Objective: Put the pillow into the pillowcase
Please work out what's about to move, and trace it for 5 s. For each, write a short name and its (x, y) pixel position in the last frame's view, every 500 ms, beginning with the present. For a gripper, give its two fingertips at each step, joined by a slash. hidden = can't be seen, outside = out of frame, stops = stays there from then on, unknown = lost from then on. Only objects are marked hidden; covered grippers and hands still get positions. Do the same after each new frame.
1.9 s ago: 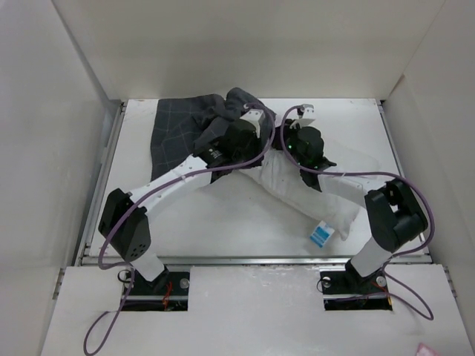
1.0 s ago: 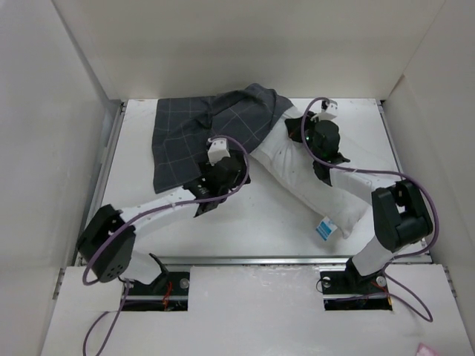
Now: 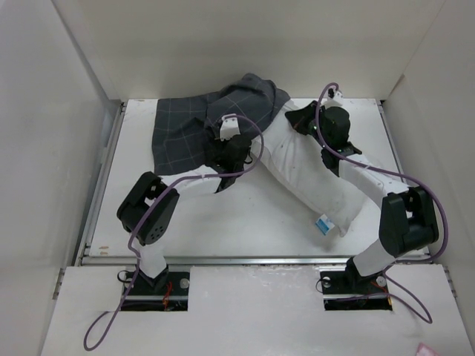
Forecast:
white pillow: (310, 157) (315, 149) (311, 158) (306, 169) (306, 169) (306, 170) (305, 176) (304, 178) (305, 179) (306, 180) (302, 177)
dark grey checked pillowcase: (212, 128) (213, 133) (213, 140) (214, 148) (214, 149) (214, 150) (210, 156) (207, 159) (208, 161) (207, 162) (206, 153)
robot's left gripper: (231, 142)/(232, 142) (280, 168)/(282, 168) (292, 173)/(310, 189) (249, 120)/(279, 126) (241, 109)/(267, 118) (256, 131)/(260, 133) (247, 147)/(249, 148) (249, 148)/(250, 148) (249, 117)/(267, 125) (252, 138)/(267, 145) (253, 136)/(255, 137)
robot's right gripper: (287, 112)/(287, 112) (290, 106)/(290, 106) (287, 126)/(287, 126) (281, 133)/(293, 137) (304, 124)/(327, 129) (289, 133)/(311, 128) (285, 125)/(301, 110) (281, 144)/(281, 144) (287, 139)/(287, 139) stops

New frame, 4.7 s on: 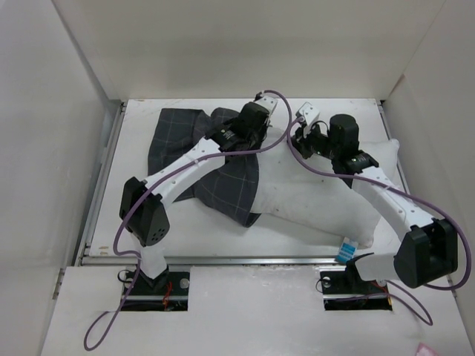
white pillow: (306, 180) (300, 176) (295, 172) (288, 164) (278, 157) (279, 164) (284, 175) (285, 173) (297, 166) (287, 156) (281, 150)
dark grey checked pillowcase: (206, 162) (206, 147) (207, 135) (215, 128) (218, 127) (215, 139) (213, 153) (217, 150) (227, 135) (231, 126) (232, 120)
robot's left gripper: (252, 139)/(257, 141) (259, 127)/(260, 128) (286, 137)/(288, 138) (299, 128)/(300, 130) (321, 141)/(323, 142) (267, 151)/(268, 152) (258, 144)/(260, 144) (266, 131)/(268, 132) (297, 121)/(299, 122) (305, 132)/(306, 133) (307, 142)/(317, 148)
robot's right gripper: (288, 139)/(288, 139) (272, 142)/(272, 142) (275, 123)/(275, 123) (274, 115)/(274, 115) (266, 109)/(266, 109) (265, 125)/(275, 125) (286, 138)/(307, 132) (270, 159)/(270, 159) (280, 131)/(280, 131) (275, 136)/(275, 136) (276, 143)/(276, 143)

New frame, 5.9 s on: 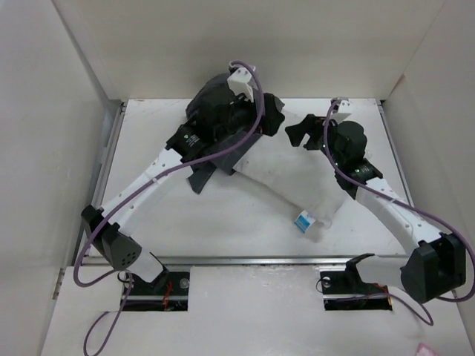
white pillow: (286, 154) (286, 154) (286, 153) (279, 145) (266, 137) (253, 130) (259, 141) (262, 146) (280, 157) (283, 160) (282, 176)
dark grey checked pillowcase: (228, 126) (225, 126) (225, 126) (218, 120) (203, 113) (187, 105) (204, 123) (222, 128) (225, 141) (223, 142) (224, 152)
robot's left gripper: (255, 108)/(284, 116) (207, 159)/(234, 157) (210, 175)/(235, 170) (218, 152)/(234, 148) (239, 128)/(241, 128) (265, 106)/(267, 107) (276, 131)/(278, 131) (278, 150)/(278, 150) (284, 177)/(287, 179) (267, 174)/(282, 181) (251, 130)/(276, 141)
robot's right gripper: (286, 127)/(304, 128) (250, 166)/(268, 146) (256, 162)/(263, 154) (260, 153)/(261, 153) (258, 129)/(259, 129) (257, 107)/(258, 107) (267, 119)/(267, 119) (267, 123)/(268, 123) (277, 134)/(277, 134) (262, 137)/(282, 143) (278, 141)/(301, 146)

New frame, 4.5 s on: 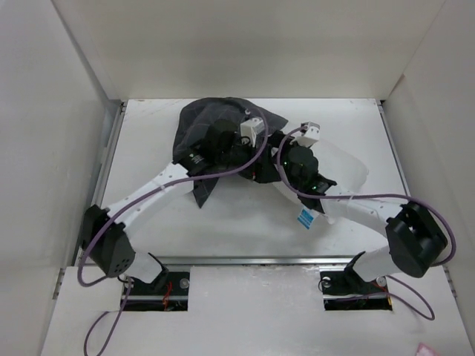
white pillow: (283, 160) (282, 176) (282, 178) (282, 177) (281, 173) (273, 164) (273, 166) (279, 172) (280, 178) (272, 181) (275, 176)
dark grey checked pillowcase: (223, 142) (224, 152) (224, 153) (221, 153) (221, 147) (219, 139) (214, 146) (213, 156) (210, 160) (210, 149) (226, 133)
robot's left gripper: (265, 170)/(281, 178) (250, 128)/(276, 138) (260, 121)/(285, 128) (266, 131)/(268, 132) (281, 126)/(283, 127) (295, 126)/(297, 128) (272, 124)/(274, 125) (265, 121)/(266, 121) (266, 122)/(268, 123) (280, 120)/(282, 121) (277, 138)/(279, 139)
robot's right gripper: (262, 137)/(283, 142) (279, 142)/(303, 146) (302, 145)/(326, 152) (300, 150)/(309, 151) (290, 141)/(290, 141) (281, 143)/(281, 143) (286, 127)/(305, 117) (304, 136)/(317, 119) (283, 157)/(282, 144) (279, 154)/(279, 154) (280, 145)/(280, 145)

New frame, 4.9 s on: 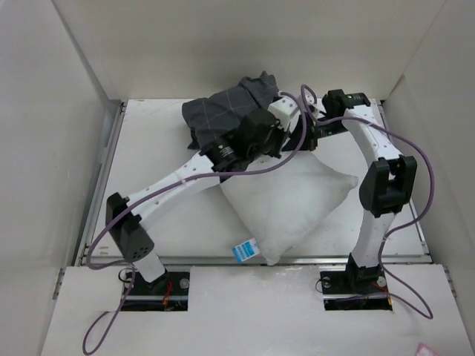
white pillow: (272, 177) (283, 175) (285, 159) (279, 151) (280, 156) (256, 161) (259, 165) (263, 164) stops
dark grey checked pillowcase: (230, 124) (215, 163) (217, 159) (216, 155) (209, 145) (194, 145) (202, 143) (203, 138) stops
robot's left gripper: (285, 138)/(286, 139) (279, 131)/(280, 132) (277, 122)/(279, 123) (274, 116)/(276, 116) (277, 112)/(279, 112) (279, 135)/(281, 136) (287, 145)/(288, 146) (276, 154)/(300, 172) (209, 164)/(239, 166) (200, 172)/(230, 170) (200, 180)/(229, 178)
robot's right gripper: (280, 148)/(280, 148) (287, 142)/(287, 142) (292, 128)/(292, 128) (287, 117)/(287, 117) (272, 121)/(272, 121) (255, 132)/(255, 132) (264, 134)/(264, 134) (272, 128)/(281, 133) (278, 131)/(304, 129) (276, 144)/(276, 144) (257, 151)/(259, 150)

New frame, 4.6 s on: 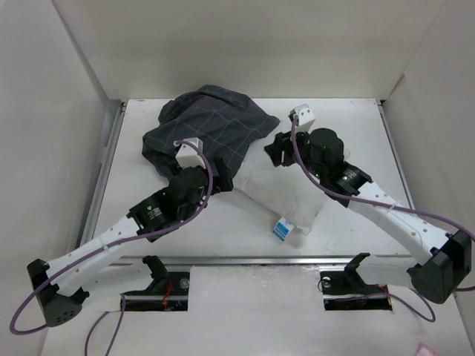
white pillow: (264, 162) (264, 161) (264, 160) (263, 159) (258, 154) (253, 149) (247, 145) (245, 145) (215, 151) (183, 172) (187, 187)
dark grey checked pillowcase: (206, 135) (206, 135) (206, 134) (206, 134) (197, 131) (189, 127) (181, 123) (179, 123) (146, 148) (142, 192) (149, 203)
robot's left gripper: (200, 171)/(230, 169) (198, 187)/(226, 184) (195, 201)/(221, 194) (188, 205)/(215, 197) (197, 195)/(224, 189) (180, 170)/(205, 161) (194, 165)/(219, 164) (211, 152)/(213, 152) (217, 171)/(219, 171) (238, 188)/(239, 188) (238, 195)/(239, 195)
robot's right gripper: (264, 147)/(277, 141) (250, 166)/(257, 161) (252, 200)/(271, 182) (260, 187)/(260, 187) (248, 149)/(248, 149) (253, 149)/(253, 149) (250, 137)/(250, 137) (247, 137)/(247, 137) (226, 143)/(226, 143) (203, 146)/(203, 146) (208, 159)/(208, 159)

